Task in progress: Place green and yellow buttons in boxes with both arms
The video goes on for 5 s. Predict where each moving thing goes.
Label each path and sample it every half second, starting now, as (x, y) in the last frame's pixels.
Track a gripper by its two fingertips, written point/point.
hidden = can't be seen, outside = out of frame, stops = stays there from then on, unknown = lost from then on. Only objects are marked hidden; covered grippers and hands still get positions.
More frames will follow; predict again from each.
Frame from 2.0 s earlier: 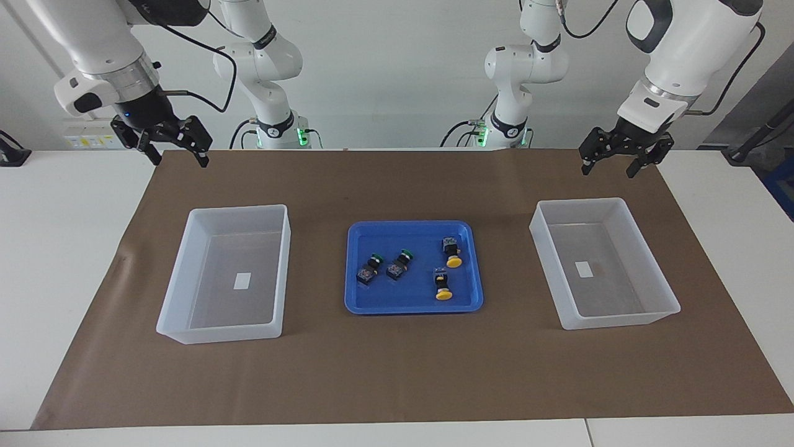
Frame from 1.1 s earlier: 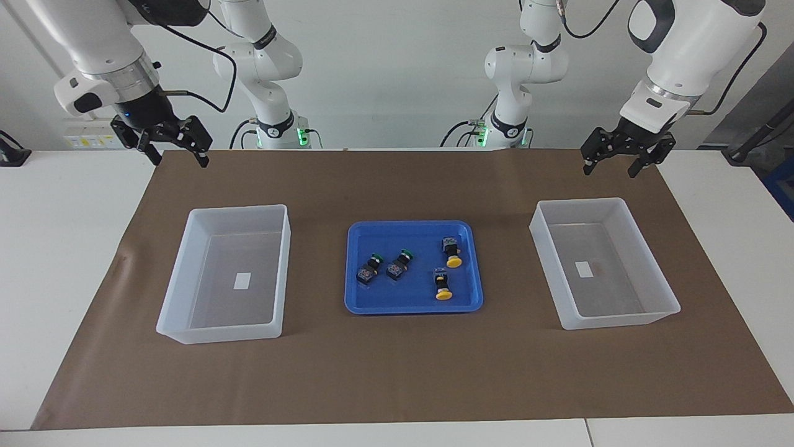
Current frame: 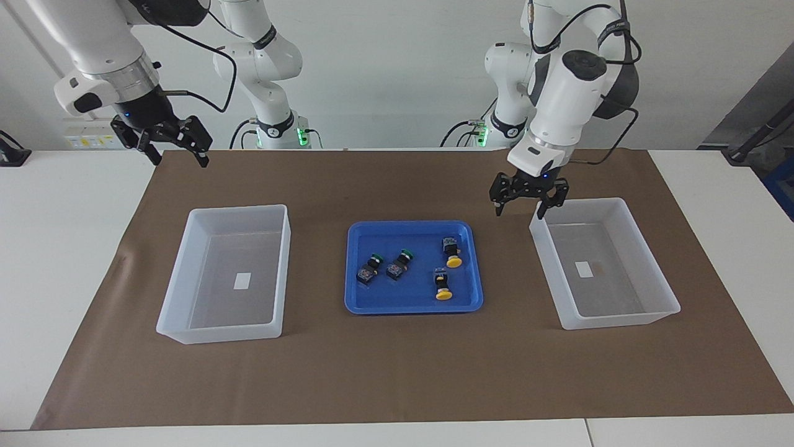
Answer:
yellow button: (452, 253) (452, 253) (452, 253) (449, 253) (454, 252) (520, 262) (590, 269) (602, 279) (594, 295) (588, 302) (588, 302)
green button: (368, 269) (368, 269) (368, 269) (368, 269) (368, 269) (368, 269) (368, 269) (368, 269) (368, 269) (359, 270) (290, 268)
robot's left gripper: (501, 214)/(539, 217) (453, 239)/(487, 242) (429, 247)/(462, 250) (430, 250)/(460, 253) (440, 251)/(456, 252) (488, 258)/(505, 257) (581, 269)/(599, 268) (592, 276)/(610, 276) (582, 298)/(600, 297) (579, 300)/(608, 299) (593, 288)/(631, 288)
robot's right gripper: (159, 162)/(203, 164) (159, 162)/(203, 164) (159, 162)/(203, 164) (159, 162)/(203, 164) (167, 163)/(210, 165) (232, 220)/(272, 226) (334, 256)/(366, 269) (360, 262)/(389, 276) (358, 263)/(383, 277) (364, 271)/(376, 278) (295, 246)/(311, 251)

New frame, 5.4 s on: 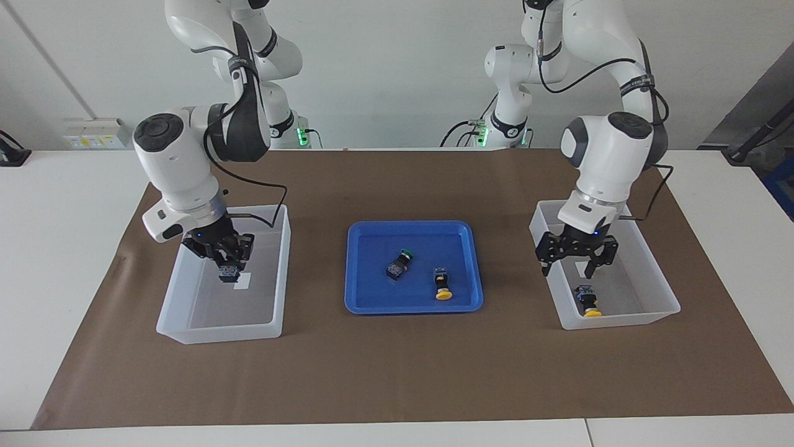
yellow button: (442, 284) (442, 284) (442, 284) (442, 284) (445, 284) (502, 279) (559, 279) (615, 279) (628, 287) (621, 298) (616, 301)
green button: (230, 266) (228, 284) (227, 292) stops
green button: (398, 264) (398, 264) (398, 264) (398, 264) (398, 264) (398, 264) (397, 264) (393, 261) (327, 251) (249, 251) (236, 255)
robot's left gripper: (547, 274)/(587, 276) (464, 277)/(500, 280) (440, 286)/(474, 288) (430, 282)/(462, 283) (437, 284)/(449, 284) (488, 277)/(499, 275) (549, 277)/(561, 275) (607, 276)/(620, 275) (622, 282)/(635, 281) (612, 296)/(624, 295) (607, 301)/(619, 300)
robot's right gripper: (223, 267)/(241, 268) (221, 292)/(238, 293) (216, 292)/(240, 293) (229, 271)/(268, 271) (320, 253)/(354, 258) (357, 261)/(388, 268) (384, 262)/(414, 268) (391, 264)/(406, 267) (325, 250)/(342, 253) (235, 251)/(254, 250) (230, 256)/(247, 254)

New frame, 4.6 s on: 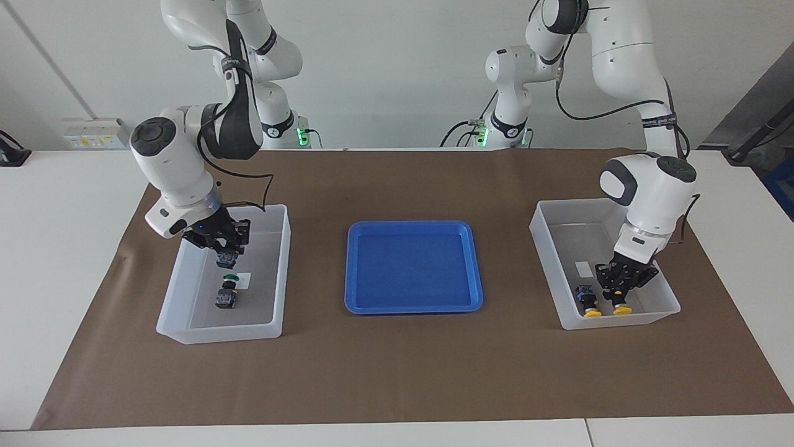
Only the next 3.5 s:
green button: (228, 252) (239, 256) stops
robot's left gripper: (610, 298)/(623, 297) (606, 301)/(619, 300) (600, 297)/(635, 296) (586, 272)/(624, 274) (570, 229)/(610, 233) (596, 197)/(639, 200) (603, 184)/(647, 188) (598, 175)/(641, 179)
robot's right gripper: (223, 253)/(242, 251) (233, 257)/(250, 255) (222, 258)/(258, 254) (197, 237)/(238, 234) (167, 185)/(209, 189) (143, 156)/(185, 162) (140, 156)/(185, 162) (147, 155)/(193, 160)

